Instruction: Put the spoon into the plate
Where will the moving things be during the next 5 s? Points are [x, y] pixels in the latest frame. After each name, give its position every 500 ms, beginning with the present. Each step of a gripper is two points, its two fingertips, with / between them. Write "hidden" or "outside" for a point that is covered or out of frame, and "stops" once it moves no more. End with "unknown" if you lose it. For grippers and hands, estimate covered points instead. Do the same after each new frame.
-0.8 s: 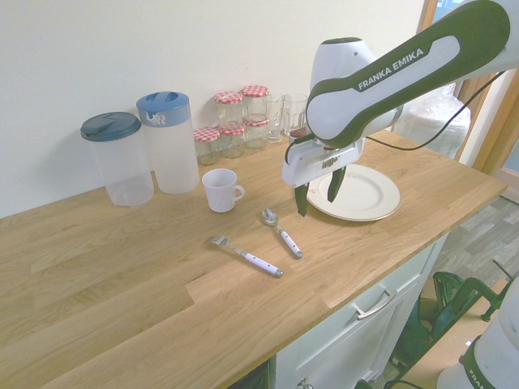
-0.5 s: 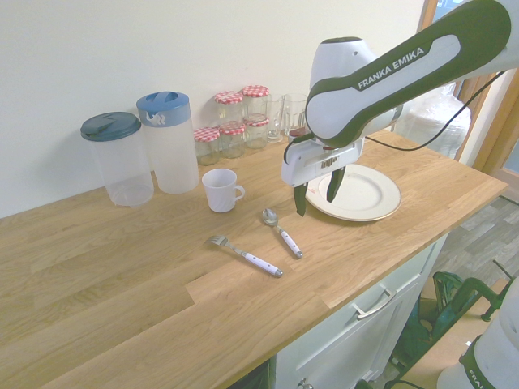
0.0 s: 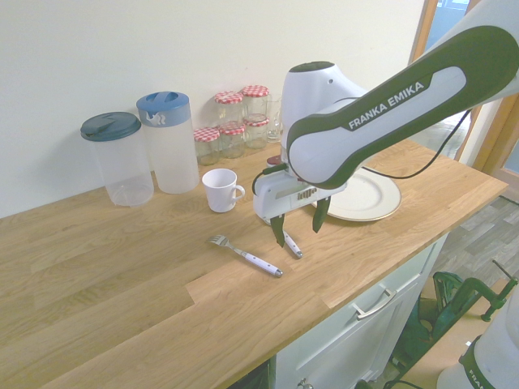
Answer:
metal spoon with white handle: [281, 233] [281, 233] [281, 233] [281, 233] [280, 233] [285, 227] [312, 205] [340, 183] [354, 186] stops
gripper: [342, 216]/[318, 222] [337, 225]/[313, 231] [336, 224]/[312, 231] [332, 225]/[315, 230] [325, 226]/[317, 228] [324, 224]/[323, 224] [344, 190]/[343, 191] [377, 189]/[376, 189] [388, 200]/[387, 200] [387, 201]/[385, 201] [388, 188]/[380, 189]

